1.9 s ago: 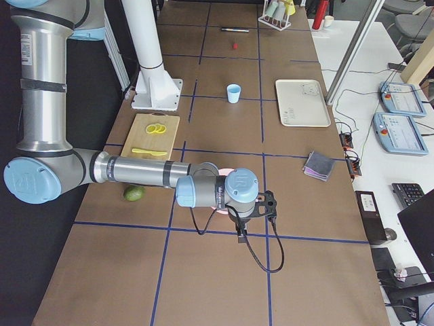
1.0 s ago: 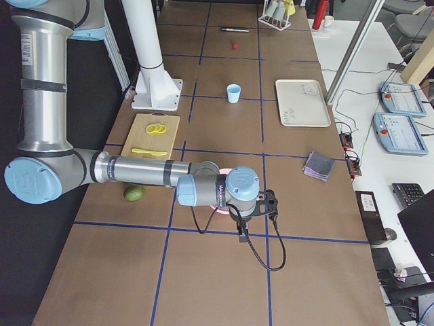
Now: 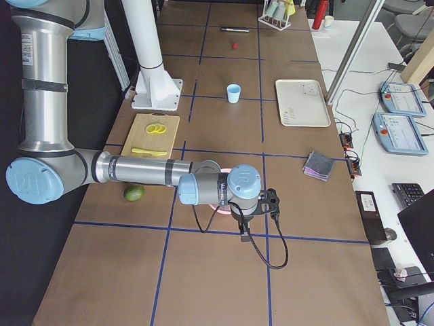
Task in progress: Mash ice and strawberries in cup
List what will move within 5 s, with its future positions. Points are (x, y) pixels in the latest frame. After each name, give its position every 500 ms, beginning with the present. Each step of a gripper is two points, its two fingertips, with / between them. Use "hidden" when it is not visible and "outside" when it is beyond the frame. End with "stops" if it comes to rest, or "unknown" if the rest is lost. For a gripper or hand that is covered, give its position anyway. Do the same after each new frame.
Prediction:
robot's right gripper: (241, 210)/(244, 235) (244, 199)/(246, 222) (240, 178)/(239, 199) (235, 172)/(232, 192) (230, 171)/(228, 188) (227, 173)/(225, 187) (225, 177)/(223, 191) (224, 179)/(222, 192) (223, 180)/(222, 193) stops

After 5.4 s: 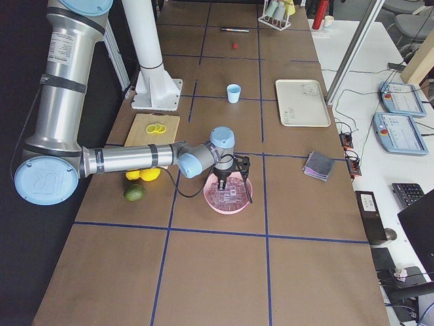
clear ice cube: (221, 189) (230, 157) (236, 131) (235, 113) (235, 95) (234, 82) (233, 84) hidden hidden hidden hidden
robot's right gripper: (223, 183)/(223, 188) (225, 167)/(224, 171) (239, 119)/(238, 122) (234, 85)/(233, 88) (235, 78)/(234, 80) (234, 82)/(234, 84) (234, 84)/(233, 86) (234, 86)/(233, 88) (235, 83)/(232, 88) (235, 80)/(231, 88) (235, 78)/(231, 87)

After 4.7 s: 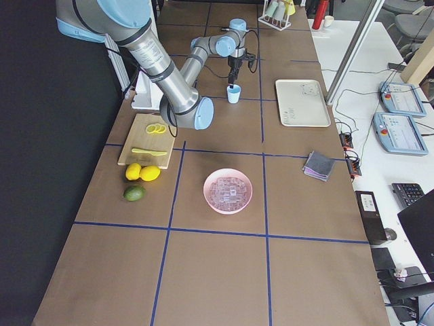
robot's right gripper: (235, 80)/(231, 88) (237, 78)/(233, 87) (240, 88)/(238, 101) (233, 124)/(234, 140) (223, 168)/(226, 186) (225, 182)/(228, 200) (225, 188)/(227, 204) (223, 191)/(225, 205) (226, 193)/(228, 204) stops

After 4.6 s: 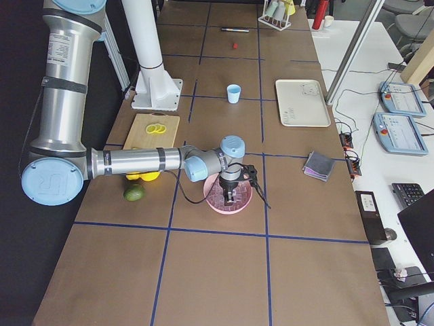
clear ice cube: (229, 203) (227, 196) (225, 189) (225, 177) (235, 144) (236, 122) (237, 101) (237, 86) (234, 86) (234, 87) hidden
robot's right gripper: (225, 195)/(227, 205) (225, 195)/(226, 205) (225, 196)/(226, 201) (220, 176)/(221, 180) (235, 134)/(236, 138) (238, 98)/(238, 101) (237, 86)/(237, 89) (237, 84)/(237, 86) (234, 85)/(234, 87) stops

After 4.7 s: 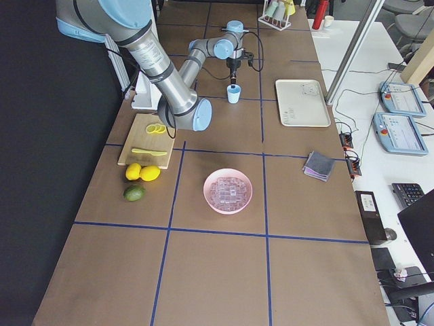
robot's right gripper: (233, 83)/(233, 88) (233, 80)/(233, 89) (233, 77)/(233, 87) (237, 77)/(237, 87) (245, 88)/(244, 100) (241, 108)/(242, 121) (233, 136)/(235, 152) (232, 159)/(234, 176) (231, 172)/(232, 186) (230, 179)/(231, 192) (232, 181)/(234, 194)

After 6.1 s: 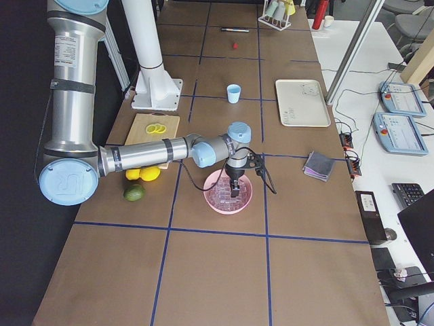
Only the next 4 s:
clear ice cube: (235, 195) (235, 194) (236, 192) (239, 185) (248, 154) (249, 126) (242, 100) (237, 92) (233, 88)
robot's right gripper: (232, 184)/(233, 197) (231, 187)/(232, 199) (231, 191)/(232, 196) (236, 185)/(236, 190) (246, 155)/(247, 159) (247, 111)/(248, 115) (236, 90)/(237, 92) (232, 86)/(232, 88) (233, 85)/(233, 88)

